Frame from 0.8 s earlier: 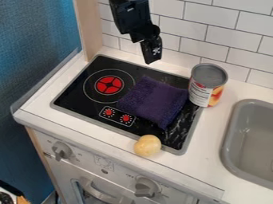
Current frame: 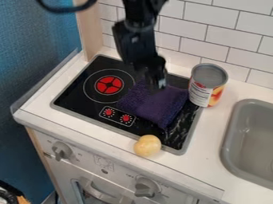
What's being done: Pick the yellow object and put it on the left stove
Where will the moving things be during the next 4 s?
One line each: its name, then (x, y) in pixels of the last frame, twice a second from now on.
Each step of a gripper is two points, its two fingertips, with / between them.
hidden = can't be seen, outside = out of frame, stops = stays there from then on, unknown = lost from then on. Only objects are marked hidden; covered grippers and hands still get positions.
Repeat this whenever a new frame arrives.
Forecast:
yellow potato: (148, 146) (148, 147) (148, 147) (147, 147) (141, 142) (119, 106) (97, 71) (97, 74) (96, 77)
black robot gripper: (157, 91)/(151, 82) (158, 125)/(151, 111) (159, 160)/(151, 139) (158, 157)/(151, 140) (153, 152)/(146, 136) (131, 113)/(123, 99) (108, 75)/(100, 63) (107, 78)/(98, 67) (106, 80)/(98, 69)

